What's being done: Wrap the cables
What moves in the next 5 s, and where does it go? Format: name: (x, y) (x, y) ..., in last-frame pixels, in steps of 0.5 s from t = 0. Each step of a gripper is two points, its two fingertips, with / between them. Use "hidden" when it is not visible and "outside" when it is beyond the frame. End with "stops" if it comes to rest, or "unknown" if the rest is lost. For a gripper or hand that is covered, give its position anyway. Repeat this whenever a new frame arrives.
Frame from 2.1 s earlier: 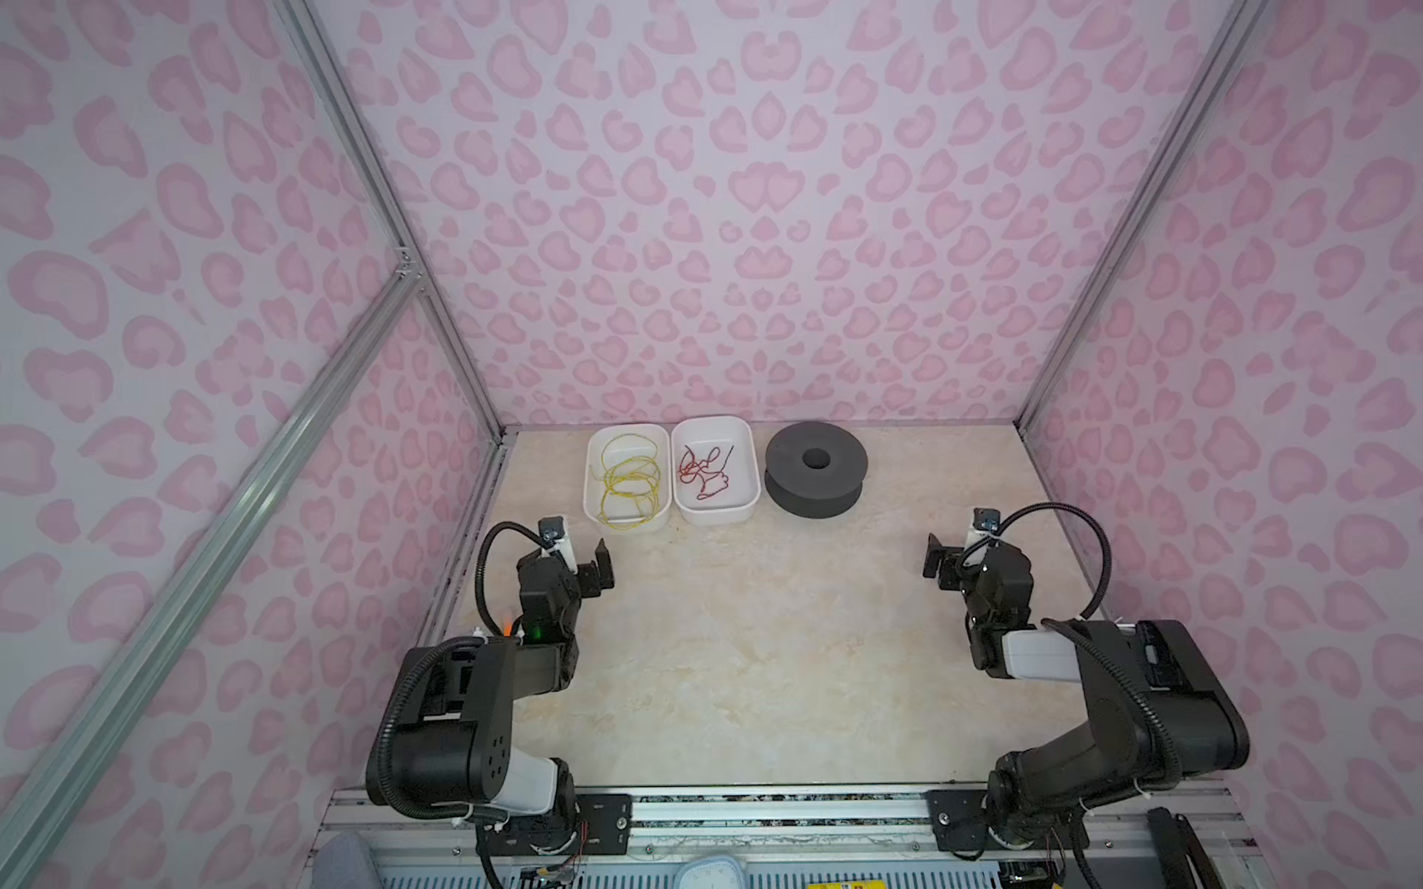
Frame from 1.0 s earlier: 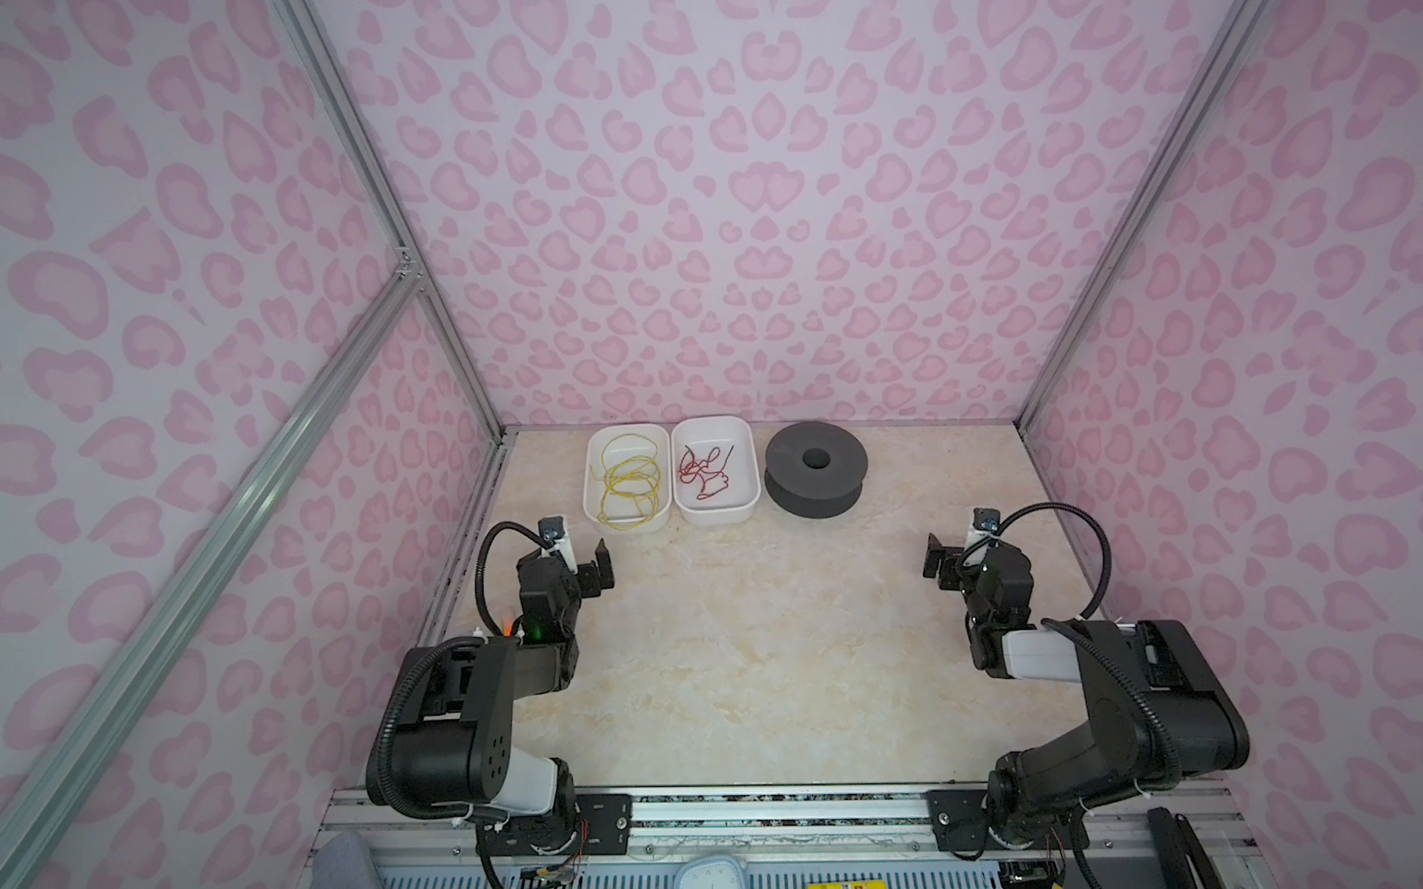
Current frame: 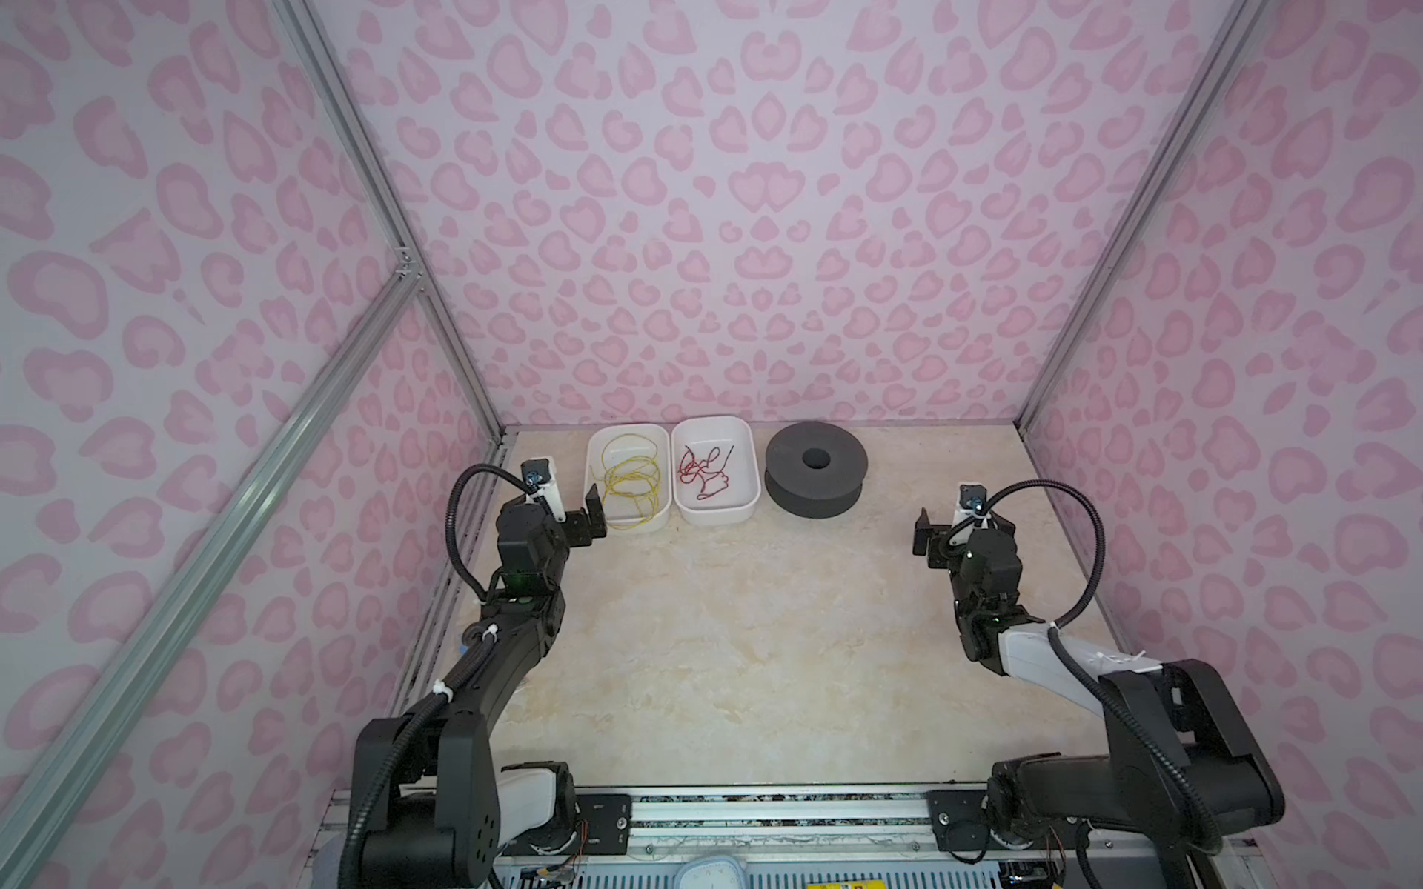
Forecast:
dark grey spool: (816, 467) (816, 467) (816, 467) (816, 467) (816, 467) (817, 467) (825, 473) (836, 494) (803, 532) (769, 570) (743, 600)
robot's left gripper: (537, 492)/(595, 488) (508, 491)/(569, 475) (525, 565)/(566, 528) (617, 549)/(650, 530) (642, 531)/(673, 514) stops
robot's right gripper: (924, 512)/(985, 513) (948, 473)/(1006, 489) (914, 506)/(947, 526) (873, 488)/(889, 511) (856, 463)/(861, 482) (854, 463)/(854, 470) (863, 465)/(863, 465) (883, 493)/(882, 494) (856, 521)/(856, 521) (782, 577)/(782, 577) (797, 580)/(798, 591)

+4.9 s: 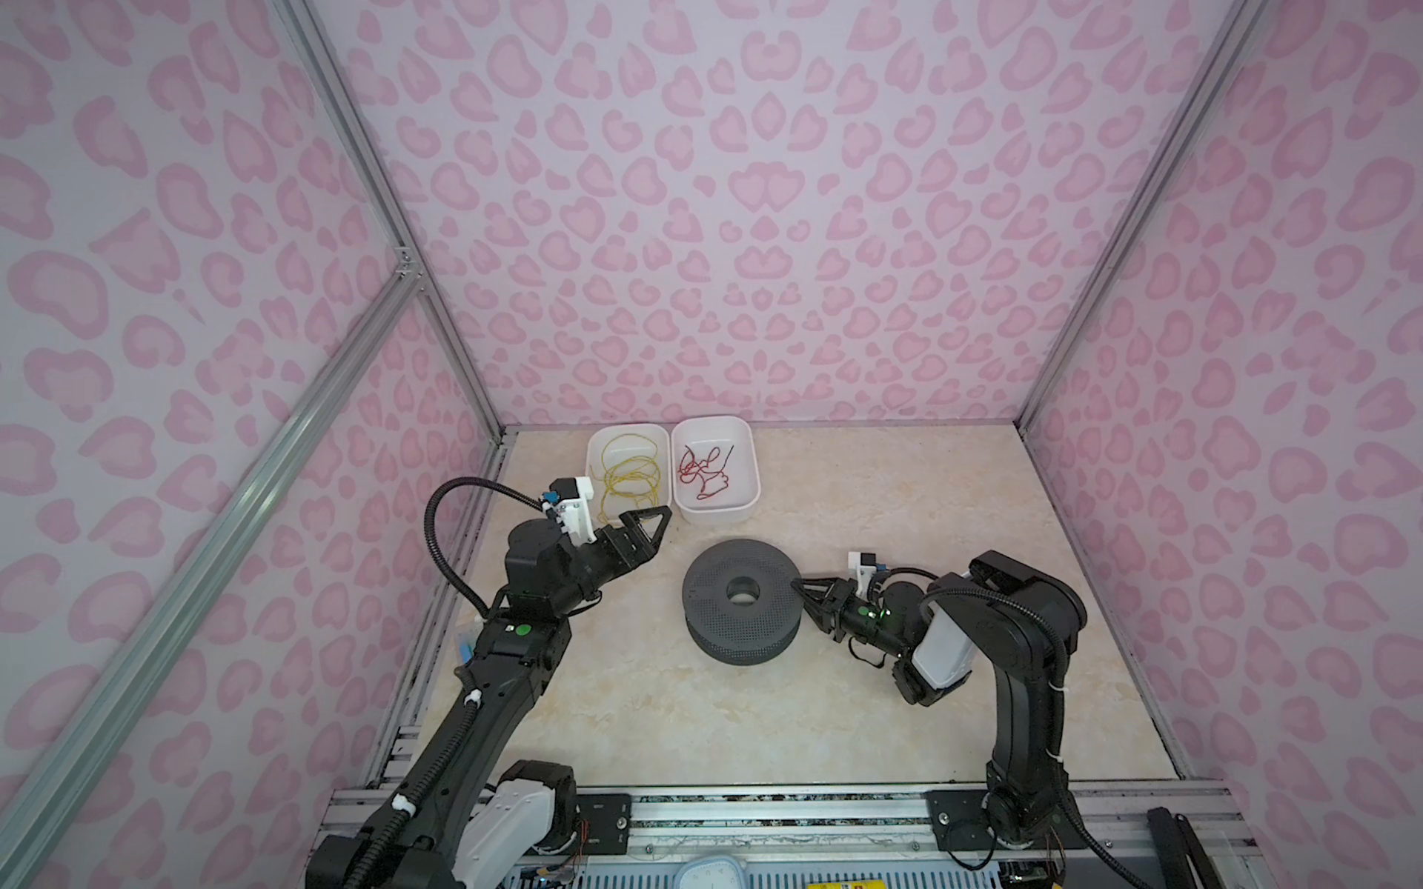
robot's left gripper: (636, 528)/(668, 512) (623, 509)/(659, 487) (594, 462)/(626, 449) (619, 456)/(651, 454) (630, 454)/(659, 456) (631, 450)/(658, 453) (636, 467)/(646, 468) (635, 461)/(637, 462) (646, 469)/(647, 470) (649, 468)/(650, 468) (656, 460)/(657, 460)
robot's right gripper: (793, 582)/(794, 591) (819, 571)/(821, 584) (845, 560)/(850, 568) (855, 575)/(867, 582) (853, 582)/(866, 590) (853, 581)/(867, 589) (858, 575)/(872, 583) (856, 580)/(869, 588) (849, 581)/(862, 588) stops

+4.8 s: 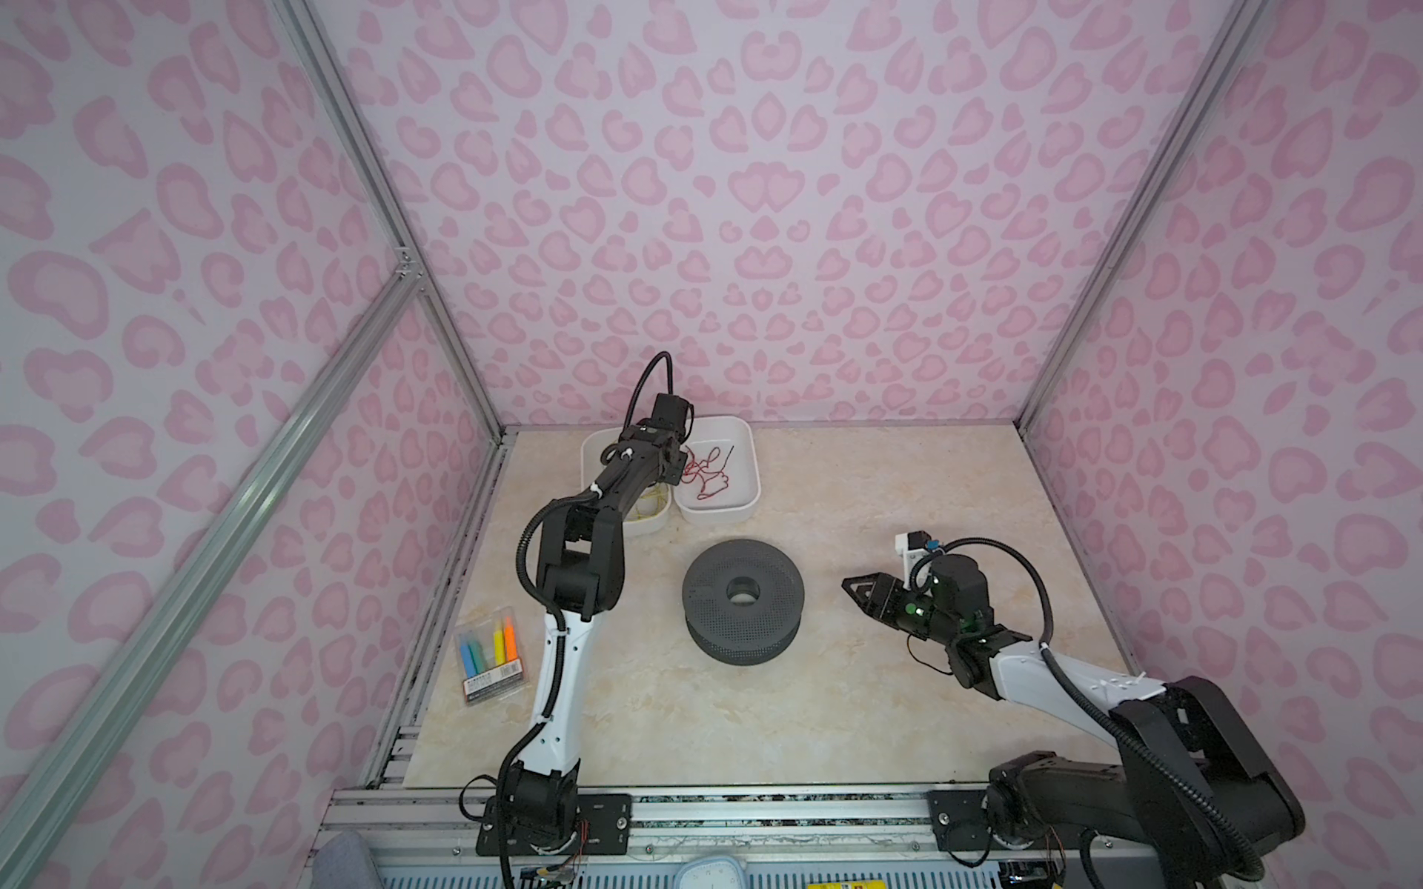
yellow cable: (640, 491) (645, 491) (646, 487) (644, 477) (602, 410) (578, 342) (660, 422) (714, 491) (714, 529) (713, 535) (713, 541)
robot's left gripper: (654, 466)/(656, 466) (655, 461)/(657, 461) (661, 473)/(662, 474) (659, 430)/(660, 431) (647, 403)/(648, 403) (586, 331)/(588, 331) (644, 395)/(646, 396) (716, 483)/(718, 483) (698, 514)/(699, 514) (695, 526)/(697, 526) (704, 534)/(705, 534)
robot's right gripper: (843, 583)/(856, 590) (840, 582)/(853, 588) (833, 580)/(846, 586) (830, 567)/(844, 573) (825, 565)/(841, 571) (824, 565)/(839, 570) (827, 560)/(843, 564) (826, 554)/(842, 555) (796, 559)/(814, 558) (744, 545)/(763, 543) (728, 548)/(743, 546)

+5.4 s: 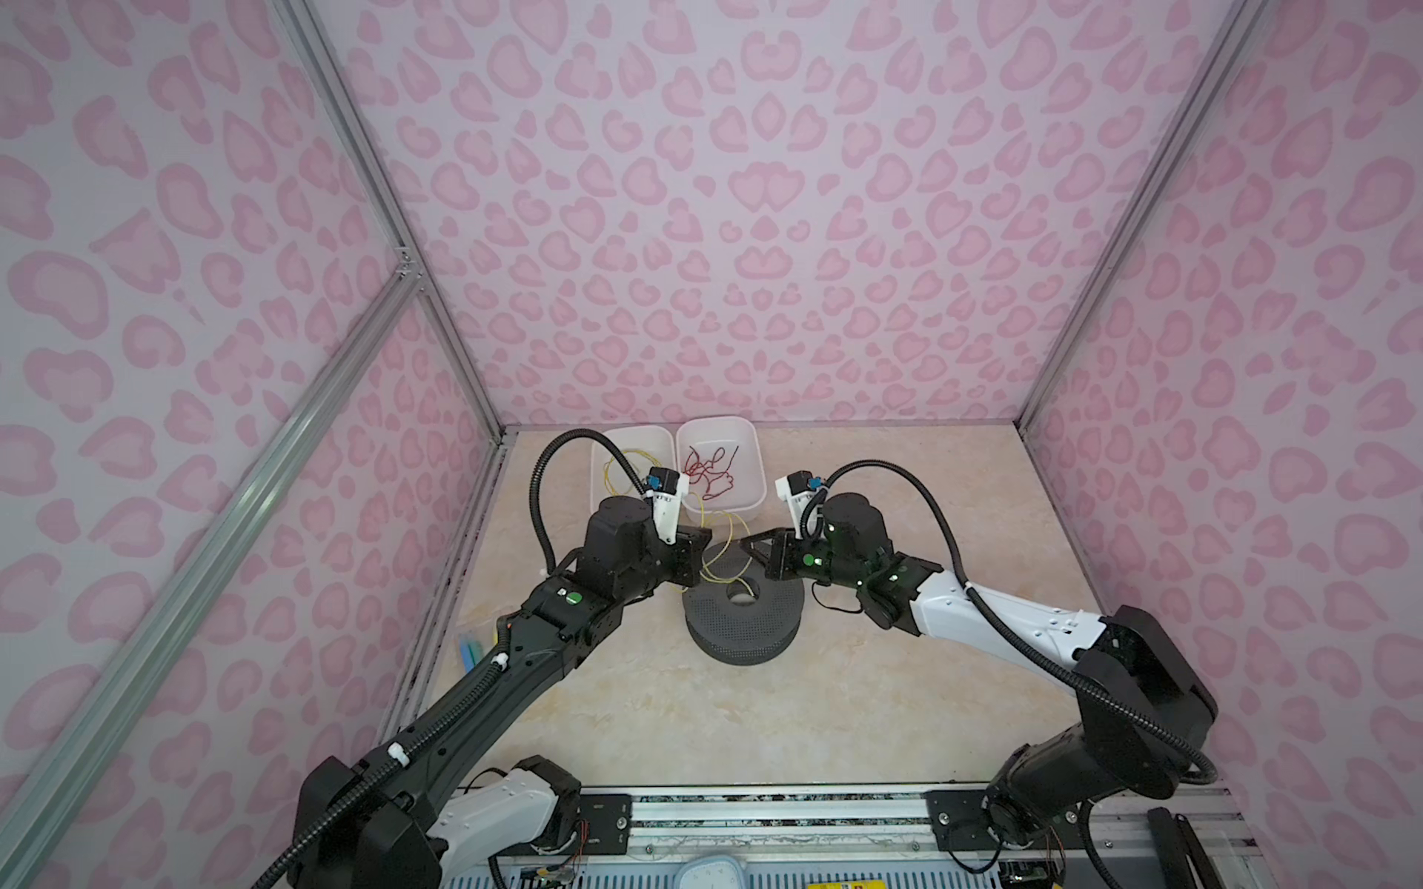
yellow cable: (720, 545) (743, 530) (761, 510) (770, 511) (774, 529) (775, 517) (776, 505) (788, 508) (865, 483) (892, 463) (897, 456)
robot's left gripper: (709, 533)/(710, 533) (694, 503)/(696, 504) (683, 467)/(685, 468) (698, 502)/(700, 502) (736, 503)/(737, 504) (750, 488)/(752, 489) (762, 486)/(764, 487) (762, 494)/(763, 495) (765, 524)/(767, 524) (778, 558)/(780, 559) (784, 572)/(786, 573)
robot's right gripper: (741, 543)/(742, 543) (771, 518)/(772, 518) (811, 504)/(811, 504) (869, 496)/(870, 496) (841, 511)/(850, 513) (839, 509)/(858, 514) (789, 513)/(807, 522) (813, 489)/(813, 489) (926, 443)/(926, 443) (986, 404)/(986, 405) (981, 406)/(981, 407)

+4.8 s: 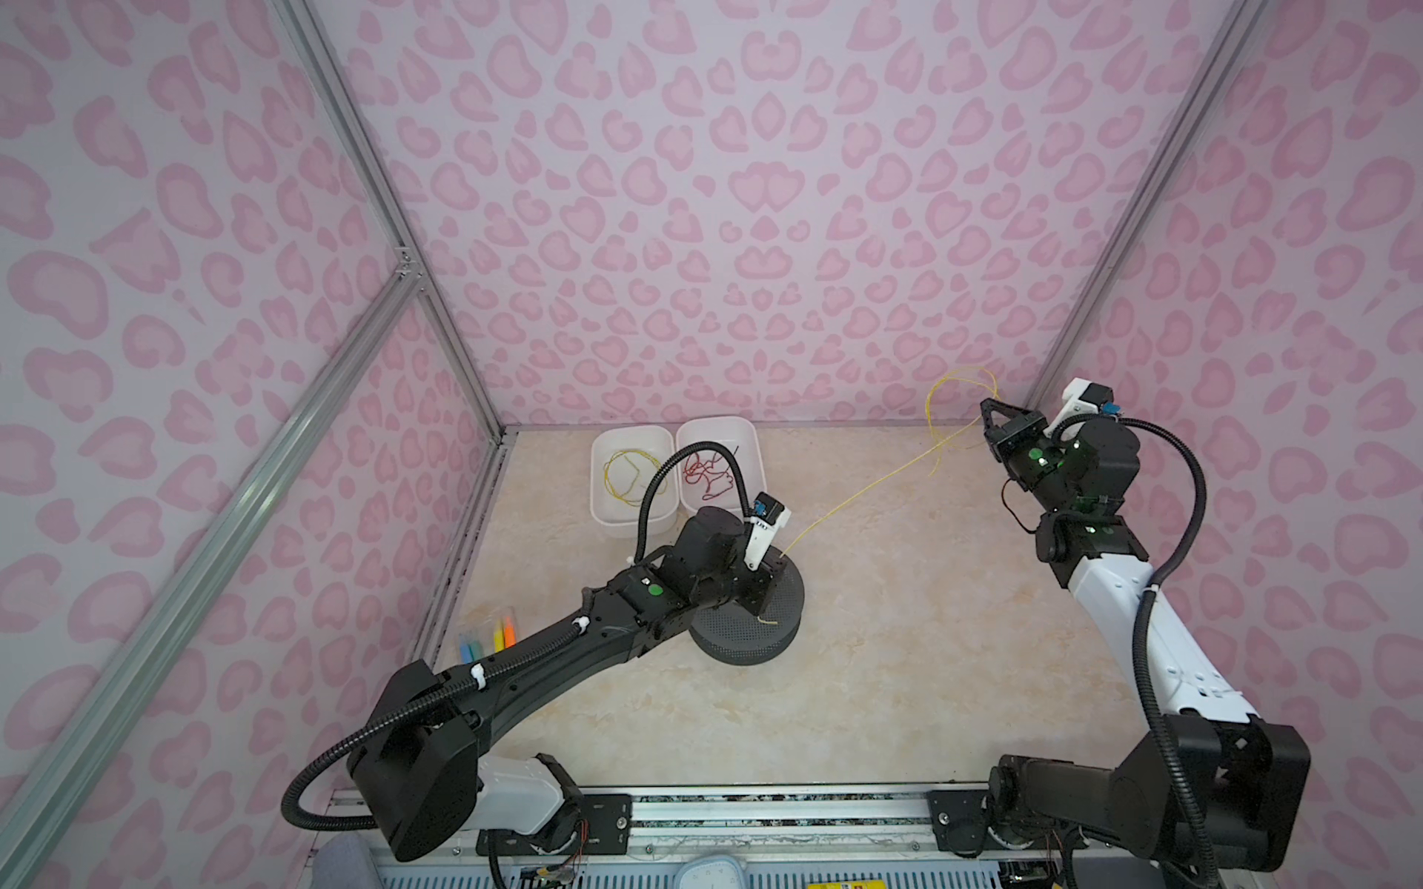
yellow cable: (900, 451) (896, 464) (913, 479) (884, 484) (854, 485) (832, 453) (856, 480) (871, 476) stops
robot's left gripper: (781, 564)/(783, 565) (792, 564)/(793, 565) (819, 529)/(821, 530) (818, 523)/(819, 524) (824, 529)/(825, 530) (818, 538)/(821, 540) (737, 535)/(775, 548) (788, 545)/(822, 570) (801, 583)/(825, 607) (796, 590)/(804, 599) (763, 568)/(789, 599)
robot's right gripper: (989, 401)/(989, 402) (973, 428)/(973, 428) (966, 480)/(977, 508) (965, 490)/(981, 521) (833, 469)/(847, 490) (822, 483)/(822, 484) (846, 496)/(846, 496) (851, 503)/(851, 503) stops

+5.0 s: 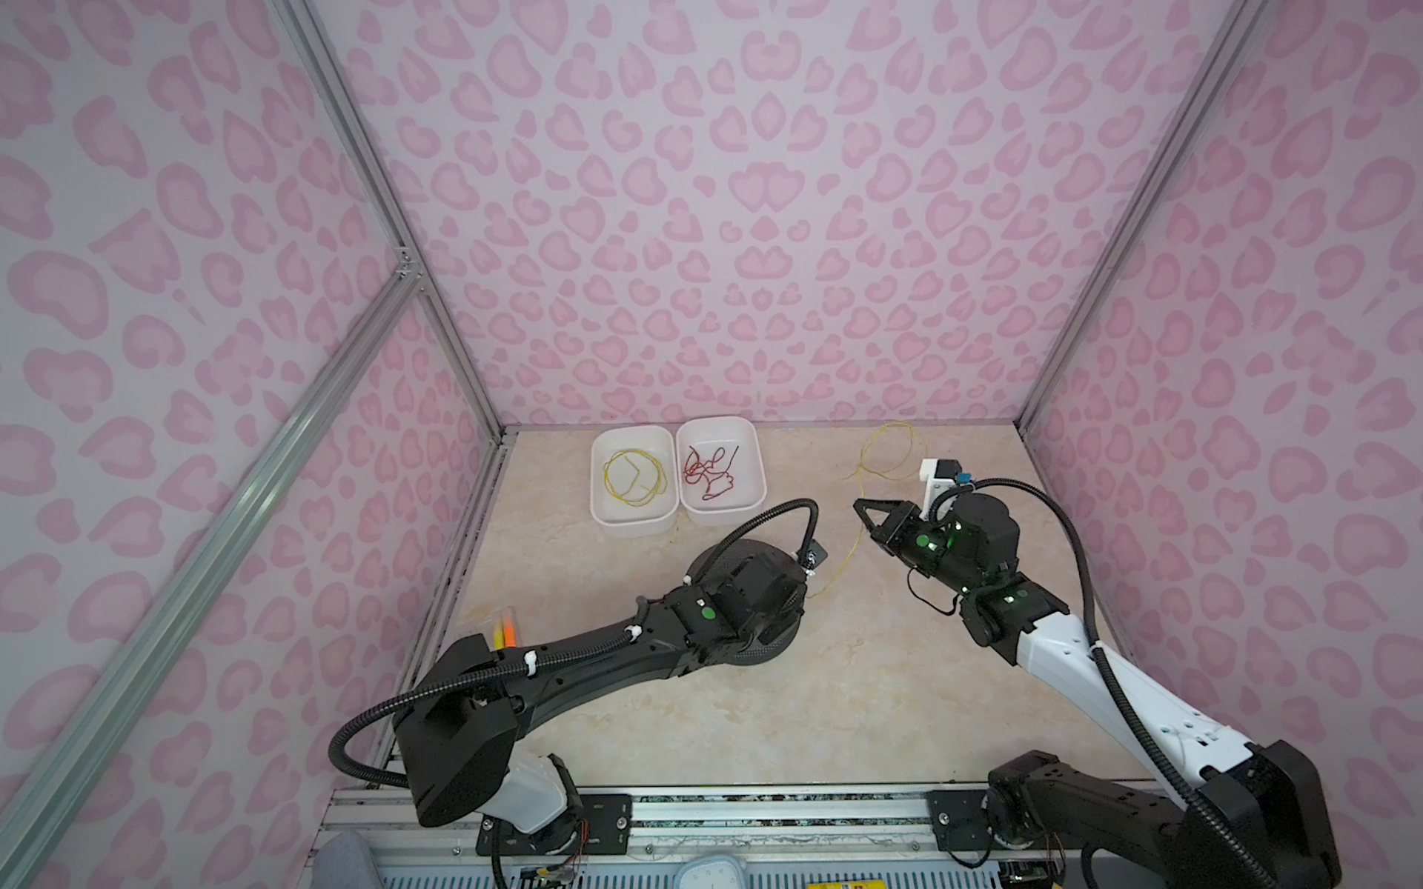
yellow cable: (881, 476) (876, 471) (876, 471) (881, 471) (877, 472) (874, 473) (863, 479) (860, 513) (859, 496) (866, 516) (860, 527)
robot's left gripper: (763, 568)/(789, 599) (790, 578)/(801, 617) (808, 590)/(815, 620) (807, 596)/(808, 597) (780, 543)/(807, 583) (832, 532)/(861, 568) (843, 545)/(844, 547) (820, 545)/(821, 547) (814, 540)/(815, 541) (806, 553)/(807, 555) (797, 560)/(799, 561)
robot's right gripper: (855, 504)/(856, 504) (854, 509)/(855, 509) (858, 510)/(858, 510) (859, 509)/(860, 509) (856, 511)/(856, 512) (845, 512)/(845, 513) (843, 516)/(844, 516) (875, 501)/(887, 515) (929, 520)/(940, 550) (899, 510)/(899, 511) (912, 514)/(921, 533)

